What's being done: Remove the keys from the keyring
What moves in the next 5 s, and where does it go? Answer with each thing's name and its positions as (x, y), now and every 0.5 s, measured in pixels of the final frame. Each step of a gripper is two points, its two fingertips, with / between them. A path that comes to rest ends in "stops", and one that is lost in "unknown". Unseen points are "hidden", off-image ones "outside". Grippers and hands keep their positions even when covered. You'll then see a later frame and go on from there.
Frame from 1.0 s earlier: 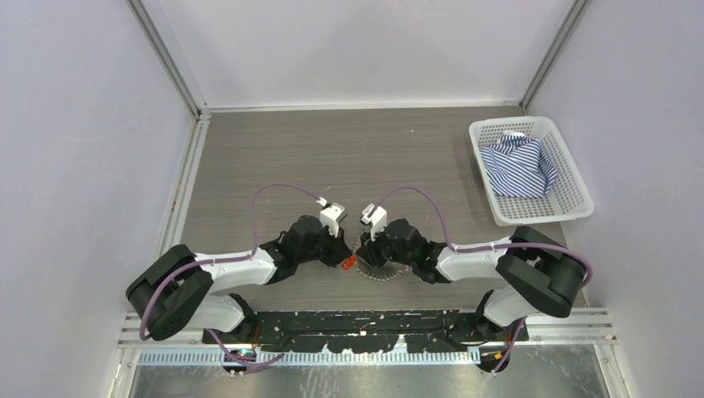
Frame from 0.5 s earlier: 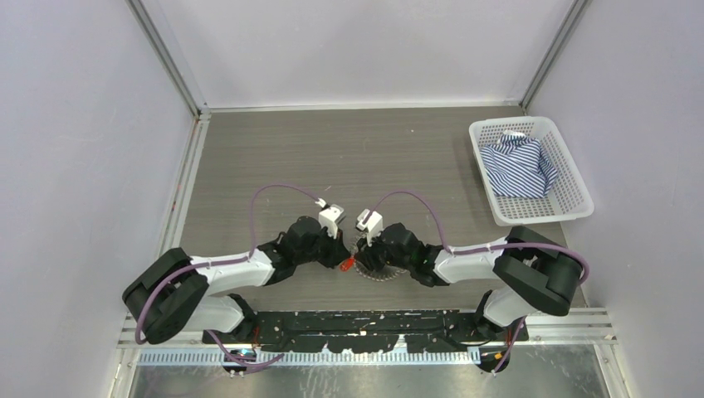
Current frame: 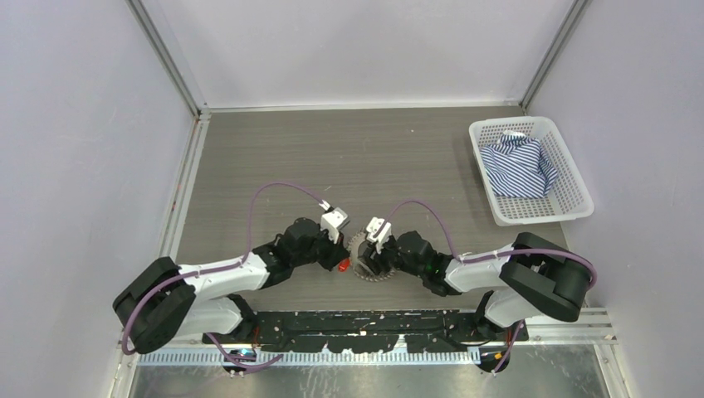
key with red tag: (344, 265) (344, 264) (344, 263) (344, 261) (344, 260) (344, 258) (344, 256) (348, 249) (349, 250) (351, 250) hidden
robot's right gripper: (359, 258)/(367, 245) (351, 259)/(356, 247) (352, 257)/(356, 246) (354, 258)/(359, 248) (355, 258)/(360, 247) (350, 250)/(355, 241) (350, 247)/(352, 243) (355, 246)/(356, 246) stops

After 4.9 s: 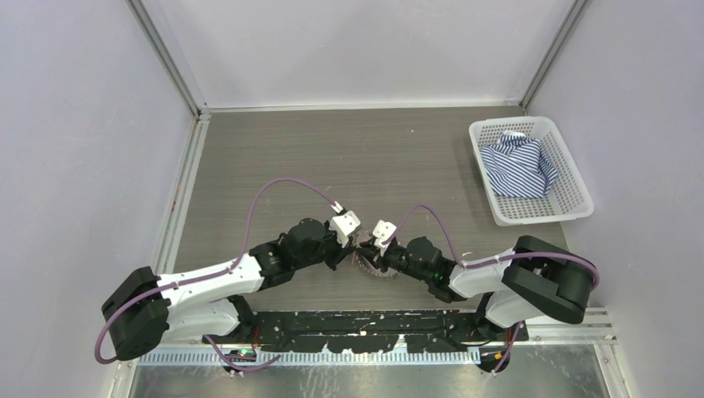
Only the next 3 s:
large metal keyring: (377, 253) (377, 253) (378, 250) (378, 247) (386, 236) (386, 231) (385, 228)
robot's left gripper: (353, 247)/(354, 248) (353, 245)/(354, 246) (347, 240)/(348, 241) (350, 243)/(351, 244) (327, 228)/(329, 228) (300, 210)/(333, 215) (284, 206)/(319, 208)
robot's right gripper: (357, 248)/(359, 243) (356, 244)/(357, 244) (360, 239)/(360, 238) (361, 236)/(362, 236) (375, 212)/(386, 207) (376, 196)/(410, 190) (380, 189)/(415, 186)

